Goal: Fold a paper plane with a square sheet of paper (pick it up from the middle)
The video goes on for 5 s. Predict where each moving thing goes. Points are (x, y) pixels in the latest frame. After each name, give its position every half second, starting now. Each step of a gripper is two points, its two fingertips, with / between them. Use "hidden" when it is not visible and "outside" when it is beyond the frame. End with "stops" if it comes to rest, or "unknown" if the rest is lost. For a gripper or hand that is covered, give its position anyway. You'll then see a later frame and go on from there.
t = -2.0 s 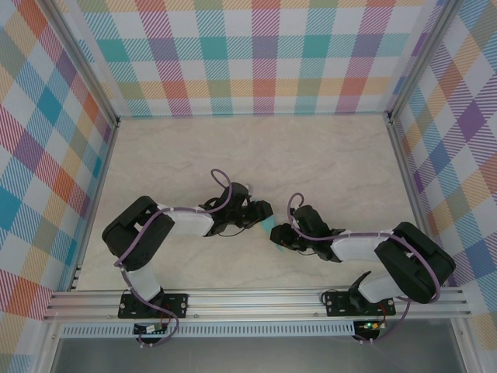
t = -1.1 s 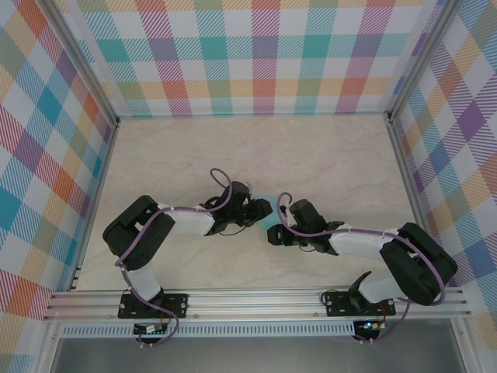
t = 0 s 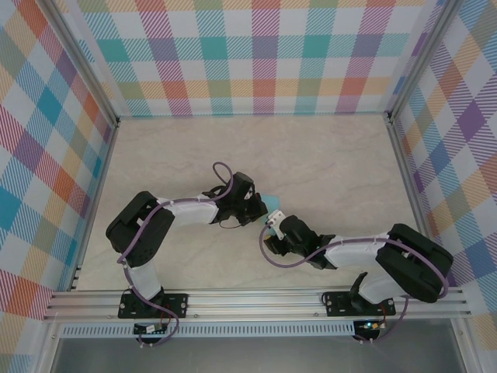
turquoise paper plane: (270, 215) (268, 213) (263, 218) (259, 222) stops
robot's left gripper: (266, 212)/(266, 212) (265, 212)/(265, 212) (259, 214)/(263, 212) (238, 213)/(250, 206) (238, 216)/(247, 210) (248, 215)/(257, 210) (252, 217)/(260, 212) (254, 222)/(262, 218) stops
robot's right gripper: (267, 238)/(277, 229) (268, 234)/(272, 230) (270, 232)/(270, 232) (263, 238)/(263, 238) (259, 240)/(259, 240) (257, 240)/(257, 240) (258, 240)/(258, 240) (258, 239)/(258, 239) (259, 239)/(261, 240) (262, 244)/(262, 244) (264, 248)/(265, 249)

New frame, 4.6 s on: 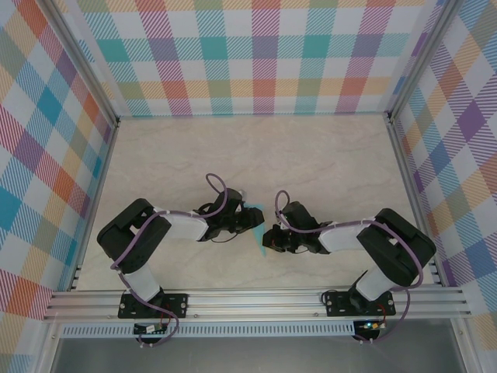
robot's right gripper: (262, 244)/(262, 245) (264, 249)/(265, 249) (262, 251)/(263, 251) (263, 253)/(264, 254) (269, 258)/(271, 258) (271, 245)/(275, 246) (265, 244)/(266, 244) (258, 243)/(258, 243) (259, 248)/(259, 248) (264, 255)/(264, 255) (262, 246)/(262, 246)

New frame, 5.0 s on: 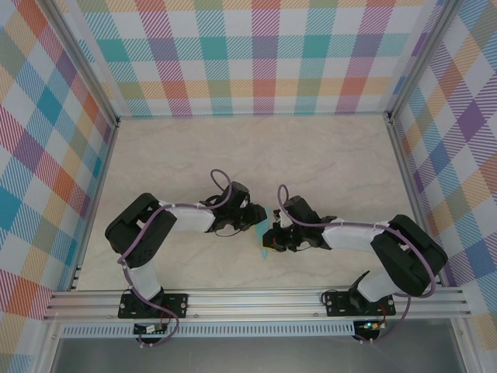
robot's left gripper: (258, 223)/(266, 219) (258, 223)/(266, 219) (258, 222)/(266, 218) (257, 221)/(266, 217) (257, 220)/(266, 216) (257, 219)/(265, 215) (257, 215)/(265, 210) (254, 206)/(263, 200) (245, 195)/(255, 189) (232, 202)/(245, 196) (238, 220)/(256, 216)
robot's right gripper: (261, 246)/(261, 246) (257, 245)/(257, 245) (257, 246)/(257, 246) (257, 247)/(257, 247) (258, 248)/(258, 248) (258, 247)/(258, 247) (258, 247)/(258, 247) (259, 247)/(259, 247) (260, 247)/(260, 247) (262, 242)/(265, 243) (287, 236)/(296, 239)

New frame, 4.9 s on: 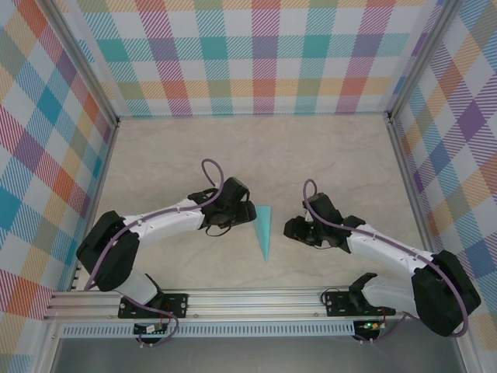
turquoise paper plane: (262, 225) (262, 225) (262, 225) (262, 225) (261, 226) (259, 226) (257, 226) (256, 226) (257, 224) (262, 212) (262, 212)
robot's left gripper: (234, 219)/(251, 214) (243, 221)/(262, 217) (243, 221)/(262, 217) (238, 221)/(256, 216) (237, 223)/(255, 217) (242, 223)/(250, 220) (239, 224)/(244, 222) (239, 224)/(244, 223) (233, 224)/(239, 222) (206, 218)/(215, 214) (194, 223)/(205, 218)
robot's right gripper: (285, 232)/(293, 235) (287, 237)/(299, 242) (285, 239)/(299, 244) (281, 238)/(295, 243) (280, 237)/(294, 242) (270, 229)/(282, 234) (258, 233)/(269, 236) (254, 238)/(261, 239) (259, 237)/(260, 237) (265, 213)/(266, 213) (263, 221)/(266, 220)

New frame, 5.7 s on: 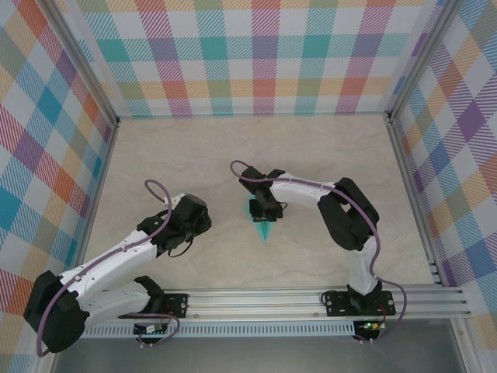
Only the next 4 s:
robot's left gripper: (192, 224)/(204, 218) (182, 224)/(196, 218) (161, 218)/(182, 211) (134, 217)/(161, 203) (130, 207)/(157, 194) (140, 201)/(168, 193) (143, 191)/(169, 183) (153, 188)/(179, 184) (158, 187)/(183, 184)
robot's right gripper: (260, 220)/(266, 220) (260, 199)/(275, 198) (317, 188)/(347, 192) (338, 195)/(366, 200) (331, 179)/(357, 180) stops

